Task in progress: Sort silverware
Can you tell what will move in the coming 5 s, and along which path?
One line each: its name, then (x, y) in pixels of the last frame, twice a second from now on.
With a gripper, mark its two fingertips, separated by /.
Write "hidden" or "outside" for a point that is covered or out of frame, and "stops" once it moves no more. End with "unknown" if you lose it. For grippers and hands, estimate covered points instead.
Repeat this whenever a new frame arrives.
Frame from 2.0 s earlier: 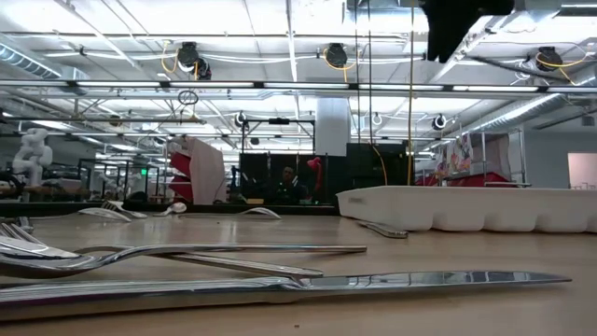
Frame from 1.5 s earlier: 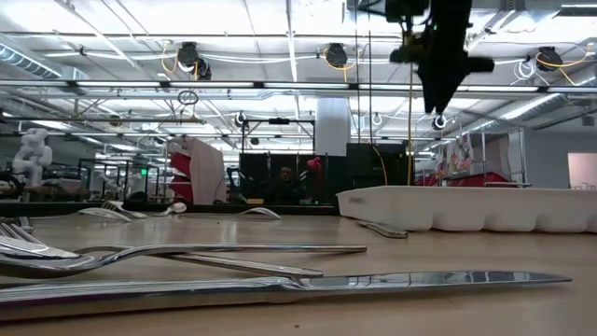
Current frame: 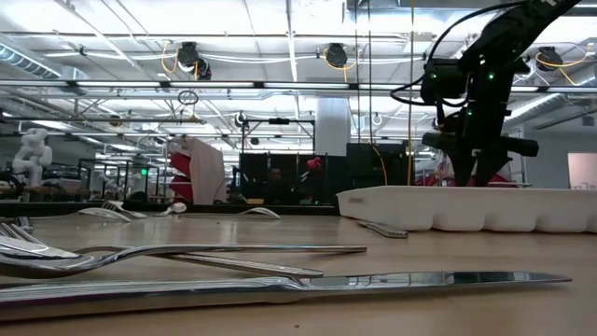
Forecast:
large silver spoon: (163, 257) (163, 257) (163, 257) (163, 257) (163, 257) (163, 257) (163, 257) (165, 256) (173, 253) (181, 239) (160, 232)
silver fork with ridged handle: (154, 254) (154, 254) (154, 254) (154, 254) (154, 254) (154, 254) (154, 254) (154, 254) (154, 254) (159, 253) (170, 251)
robot's left gripper: outside outside outside (217, 68)/(213, 54) (202, 126)/(198, 110) (250, 157)/(255, 139) (217, 226)/(218, 219) (240, 220)/(243, 213) (234, 267)/(236, 264) (229, 270)/(229, 270) (234, 190)/(234, 190)
robot's right gripper: (460, 192)/(474, 193) (416, 115)/(421, 126) (514, 121)/(513, 136) (557, 111)/(554, 128) (547, 117)/(545, 131) (542, 121)/(540, 134) (540, 119)/(539, 132) (539, 118)/(539, 132) (535, 122)/(535, 134) (539, 135)/(539, 146) (539, 135)/(539, 146)

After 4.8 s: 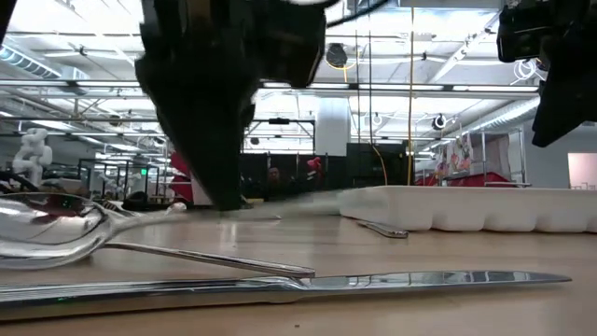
large silver spoon: (168, 223) (149, 245) (140, 245) (140, 245) (137, 243) (136, 240) (124, 229) (118, 229) (139, 237) (145, 239) (145, 239)
silver fork with ridged handle: (166, 252) (175, 249) (175, 249) (175, 249) (175, 249) (175, 249) (193, 254) (204, 256) (208, 256) stops
silver table knife: (275, 289) (275, 289) (275, 289) (275, 289) (275, 289) (275, 289) (290, 293) stops
robot's left gripper: (227, 213)/(227, 213) (252, 158)/(252, 158) (214, 181)/(206, 171) (237, 205)/(243, 199) (214, 235)/(222, 234) (206, 267)/(211, 271) (205, 247)/(205, 247) (182, 153)/(182, 153) (216, 134)/(215, 133) (84, 131)/(91, 125) outside
robot's right gripper: (539, 135)/(539, 146) (538, 135)/(538, 146) (539, 136)/(542, 151) (541, 136)/(543, 152) (544, 140)/(544, 154) (545, 140)/(544, 154) (545, 140)/(544, 154) (534, 140)/(536, 153) (525, 137)/(532, 152) (527, 159)/(531, 169) (518, 158)/(524, 171)

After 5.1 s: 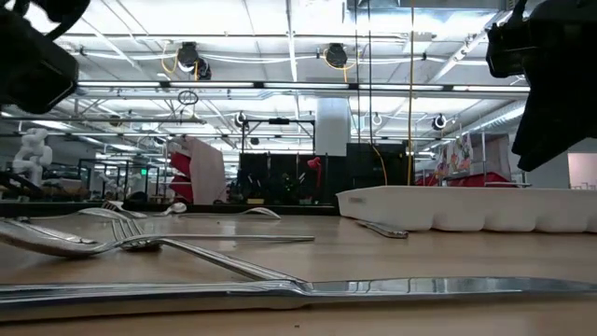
large silver spoon: (145, 239) (145, 240) (158, 193) (191, 66) hidden (315, 133) (340, 143) (377, 123) (384, 154) (376, 196) (382, 195)
robot's left gripper: outside outside/(21, 245) (21, 256)/(23, 254) (113, 70)/(113, 68) (242, 47)/(242, 46) (314, 125)/(313, 126) (337, 140)/(336, 141) (356, 102)/(355, 103) (360, 159)/(360, 160) (354, 184)/(353, 185) (359, 183)/(357, 184)
robot's right gripper: (517, 157)/(523, 170) (523, 157)/(528, 171) (525, 159)/(530, 172) (514, 157)/(520, 169) (509, 155)/(517, 168) (485, 147)/(499, 161) (489, 151)/(503, 164) (495, 156)/(507, 166) (484, 152)/(496, 160) stops

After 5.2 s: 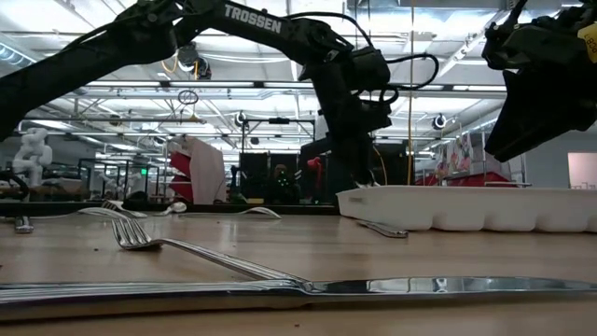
silver dinner fork: hidden hidden hidden hidden hidden hidden hidden hidden hidden (583, 231) (553, 229)
robot's left gripper: (364, 181)/(363, 182) (360, 183)/(358, 184) (362, 182)/(357, 185) (354, 126)/(352, 129) outside outside outside outside stops
robot's right gripper: (488, 155)/(497, 161) (488, 155)/(497, 161) (486, 154)/(499, 162) (485, 152)/(499, 162) (457, 140)/(454, 166) outside/(548, 156) outside/(567, 140) outside outside (553, 213)/(553, 213) (483, 213)/(483, 213)

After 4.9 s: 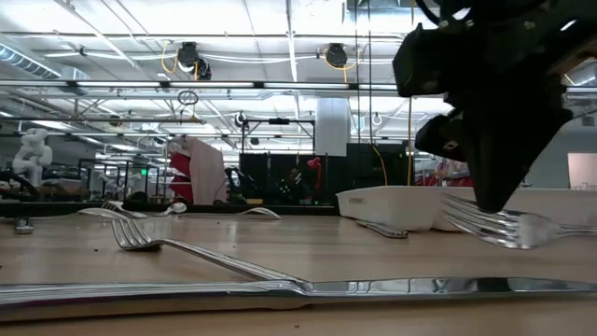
silver dinner fork: (555, 230) (544, 229) (546, 235) (543, 234) (528, 211) (485, 135) (460, 147) (457, 189) hidden hidden hidden
robot's left gripper: outside outside outside outside outside outside outside outside outside outside (153, 107)/(154, 110)
robot's right gripper: (488, 213)/(488, 213) (475, 207)/(471, 209) (470, 193)/(447, 204) (477, 236)/(452, 242) (415, 187)/(415, 187) (396, 85)/(396, 85) (421, 146)/(421, 146) (431, 194)/(431, 194) (426, 198)/(431, 203) (387, 124)/(393, 134) (380, 101)/(386, 110)

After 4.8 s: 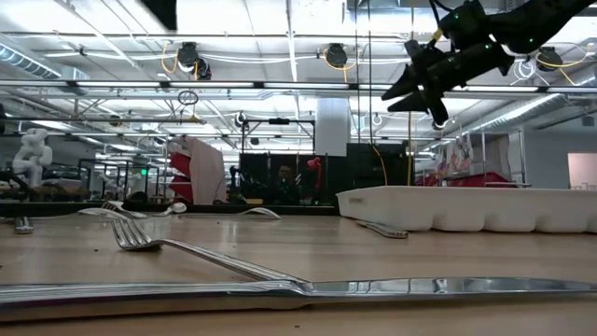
silver fork: (125, 210) (125, 210) (125, 210) (126, 210) (127, 210) (132, 210) (136, 210) (135, 210) (140, 208) (195, 128) (275, 41)
robot's left gripper: (171, 35)/(175, 36) (149, 158)/(146, 161) (141, 192)/(135, 194) (129, 199)/(123, 199) (120, 215)/(119, 215) (182, 172)/(182, 172) (158, 184)/(150, 185) (137, 208)/(126, 208) (129, 220)/(128, 220) (183, 169)/(183, 169) (283, 36)/(284, 36)
robot's right gripper: (380, 100)/(385, 109) (381, 102)/(386, 110) (381, 102)/(385, 111) (381, 102)/(385, 111) (381, 103)/(385, 111) (381, 102)/(385, 111) (380, 100)/(386, 113) (382, 105)/(389, 118) (382, 106)/(389, 119) (383, 108)/(390, 121) (379, 85)/(383, 103)

